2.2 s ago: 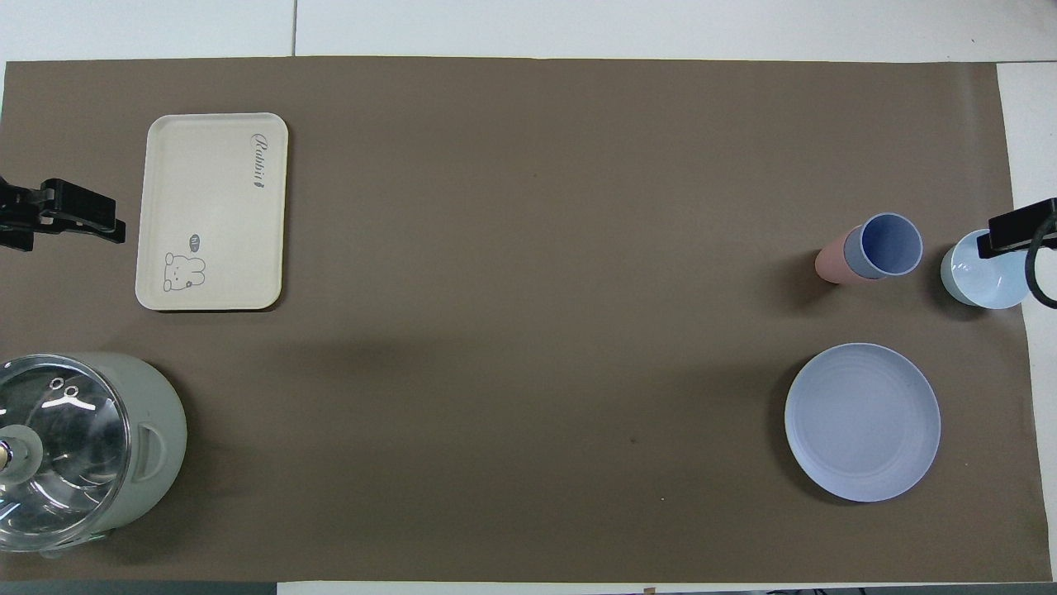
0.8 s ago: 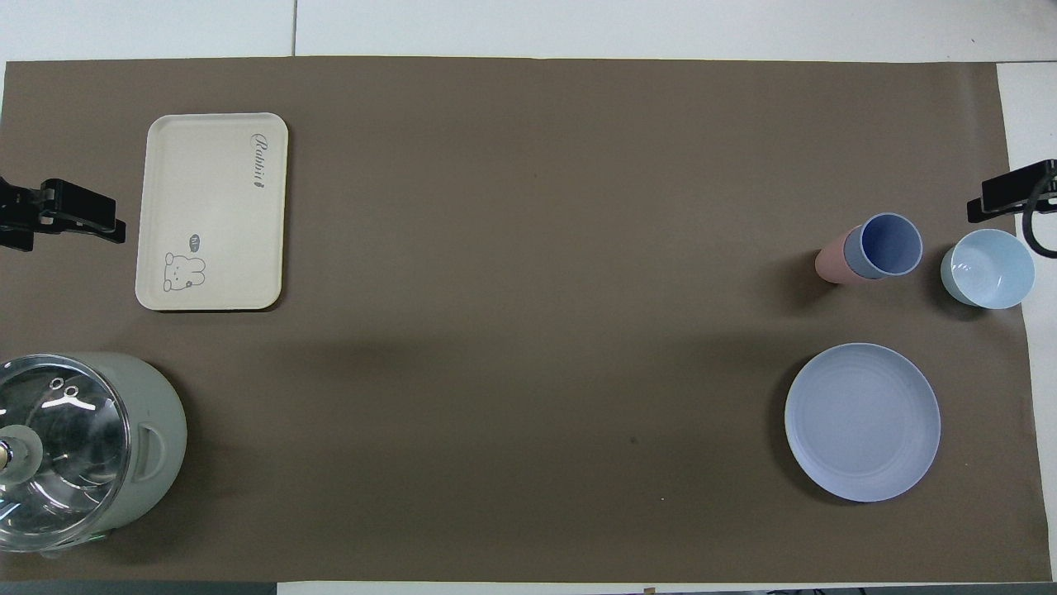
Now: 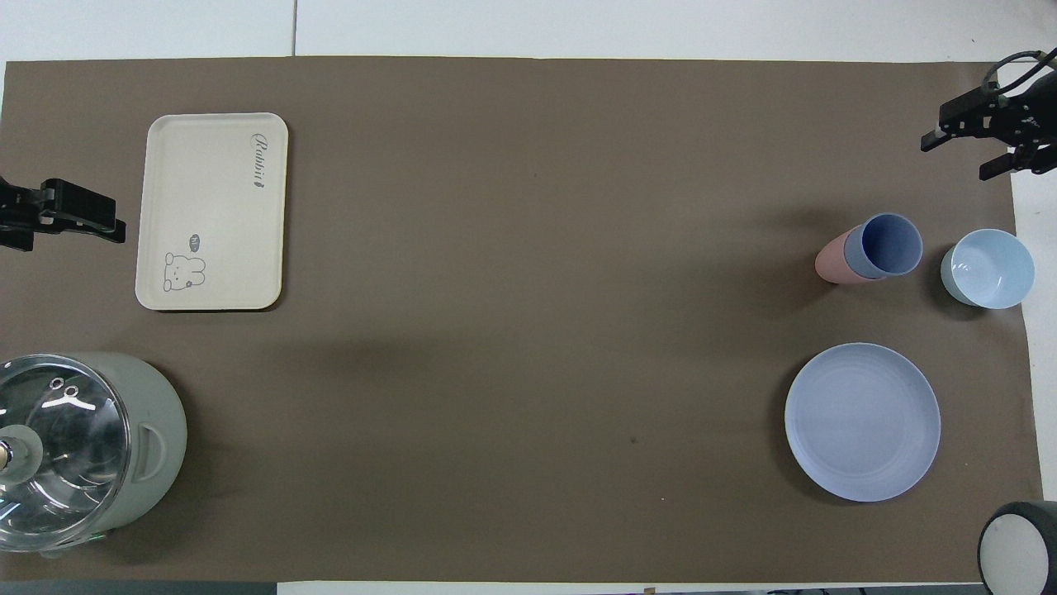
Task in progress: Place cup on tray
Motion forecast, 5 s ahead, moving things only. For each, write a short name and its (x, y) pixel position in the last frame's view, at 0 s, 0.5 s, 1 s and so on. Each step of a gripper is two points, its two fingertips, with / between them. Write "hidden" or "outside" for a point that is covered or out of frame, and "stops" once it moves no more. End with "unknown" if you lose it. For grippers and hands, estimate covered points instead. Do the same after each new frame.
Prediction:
blue cup: (877, 248) (877, 248) (877, 248) (877, 248) (877, 248) (877, 248) (877, 249) (876, 247) (894, 234) (840, 216) (661, 180)
pink cup: (856, 256) (856, 256) (856, 256) (856, 256) (856, 256) (856, 256) (856, 256) (852, 254) (863, 242) (807, 230) (645, 204)
robot's left gripper: (114, 231)/(27, 239) (114, 231)/(27, 239) (114, 231)/(27, 239) (114, 231)/(27, 239) (114, 231)/(27, 239) (114, 231)/(27, 239) (114, 231)/(27, 239) (114, 231)/(27, 239) (114, 231)/(27, 239) (107, 237)/(20, 247) (162, 203)/(81, 224)
robot's right gripper: (982, 170)/(925, 144) (966, 186)/(916, 154) (933, 229)/(889, 188) (907, 250)/(870, 204) (883, 270)/(850, 221) (876, 275)/(845, 224) (863, 283)/(834, 234) (852, 282)/(831, 237) (860, 272)/(843, 221) (805, 262)/(787, 208) (635, 235)/(626, 180)

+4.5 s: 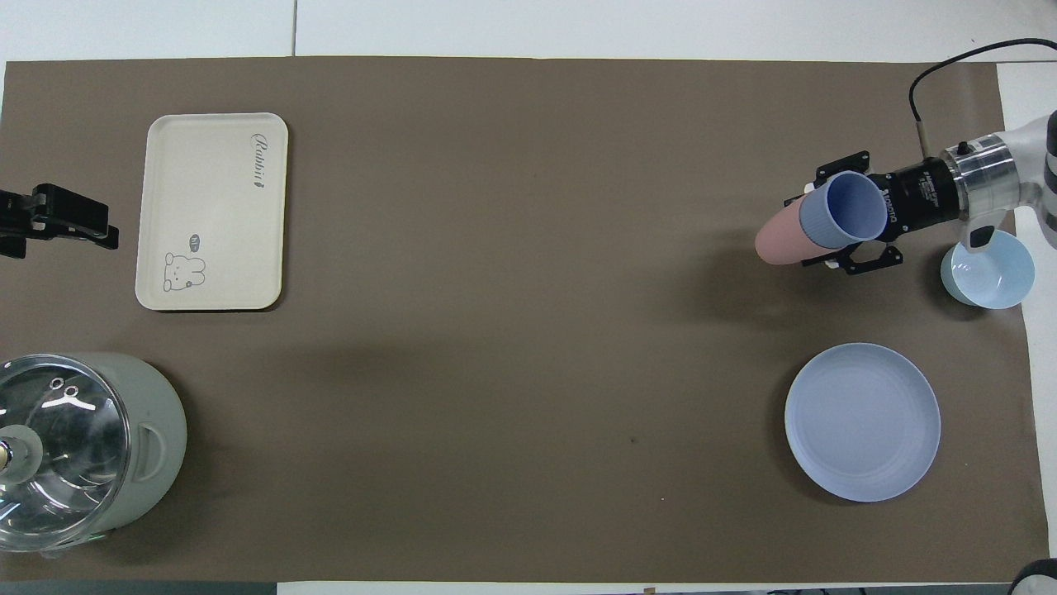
blue cup: (836, 215) (649, 177) (488, 209) (440, 236) (441, 233) (437, 232) (428, 229) (365, 207) (208, 167) (196, 202) (195, 220)
pink cup: (803, 230) (634, 202) (488, 226) (445, 246) (446, 245) (444, 245) (443, 244) (479, 234) (630, 204) (773, 232) (857, 251)
robot's left gripper: (106, 237)/(19, 247) (171, 200)/(90, 223) (300, 175)/(235, 225) (366, 200)/(296, 247) (418, 229)/(359, 261) (420, 245)/(402, 254) (402, 246)/(398, 248) (340, 221)/(337, 223) (166, 188)/(163, 191) (180, 229)/(177, 231) (167, 230)/(165, 231)
robot's right gripper: (796, 260)/(779, 207) (625, 235)/(617, 181) (475, 266)/(480, 208) (436, 287)/(444, 230) (436, 285)/(445, 228) (430, 284)/(440, 227) (432, 284)/(442, 227) (450, 275)/(460, 218) (614, 241)/(612, 185) (793, 273)/(781, 218) (861, 283)/(844, 233)

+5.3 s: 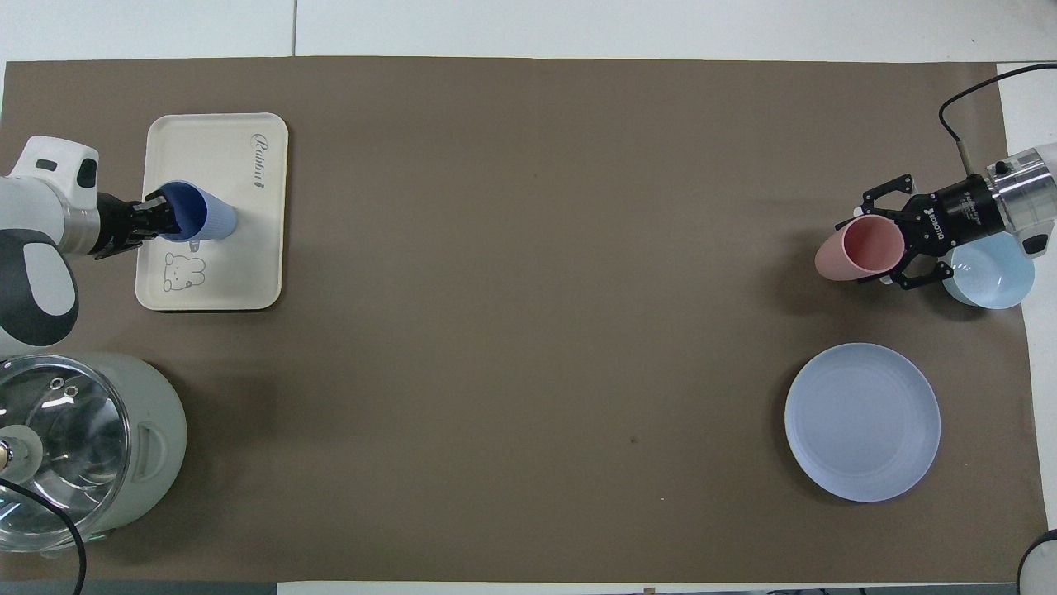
robot's left gripper: (172, 224)/(170, 226) (178, 216)/(164, 225) (149, 186)/(84, 207) (125, 233)/(45, 233) (133, 243)/(50, 239) (89, 245)/outside (100, 244)/(9, 250) stops
robot's right gripper: (855, 279)/(835, 231) (854, 273)/(834, 227) (846, 276)/(825, 231) (847, 278)/(825, 233) (855, 283)/(827, 230) (882, 291)/(851, 240) (910, 278)/(879, 227) (1004, 253)/(958, 206) outside/(997, 200) outside/(1017, 221) outside/(1010, 290)

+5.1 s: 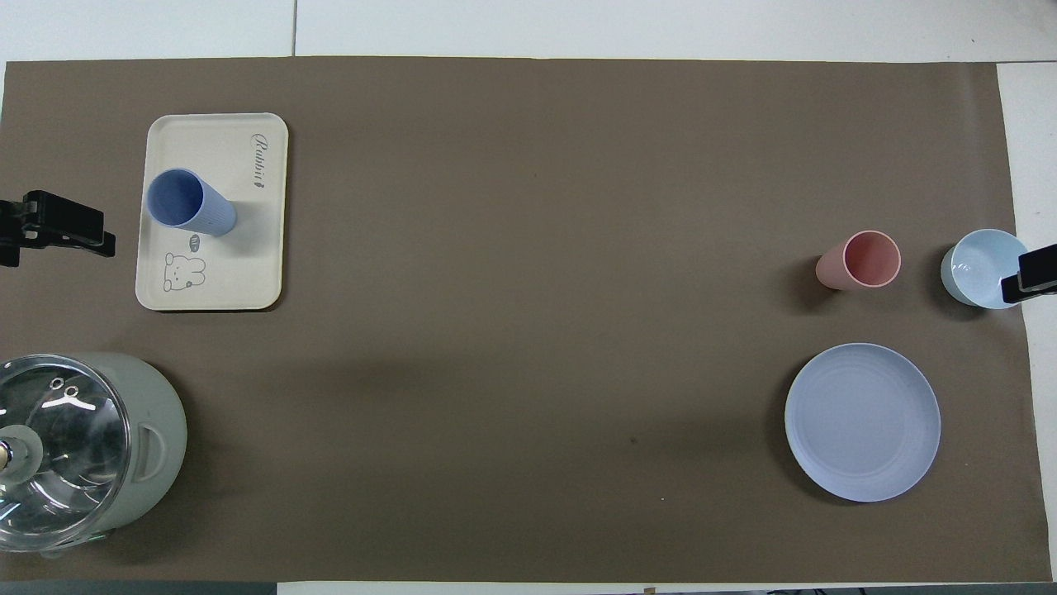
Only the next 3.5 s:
robot's right gripper: outside/(1010, 290) outside/(970, 274) stops

